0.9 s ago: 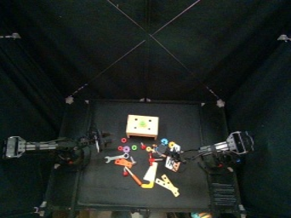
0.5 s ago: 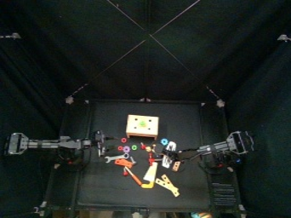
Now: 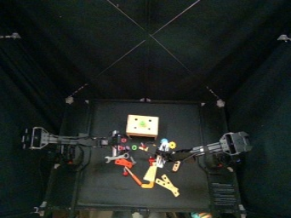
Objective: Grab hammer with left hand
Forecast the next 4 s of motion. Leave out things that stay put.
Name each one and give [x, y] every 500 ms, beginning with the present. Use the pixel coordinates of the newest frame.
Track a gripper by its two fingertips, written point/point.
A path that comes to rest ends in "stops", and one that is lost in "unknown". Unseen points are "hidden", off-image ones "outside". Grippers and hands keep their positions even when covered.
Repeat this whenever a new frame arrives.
robot's left gripper: [131, 140]/[131, 150] [138, 140]/[138, 150] [141, 143]/[141, 153] [142, 144]/[141, 152] [142, 144]/[141, 152] [142, 143]/[141, 153] [142, 145]/[141, 152] stops

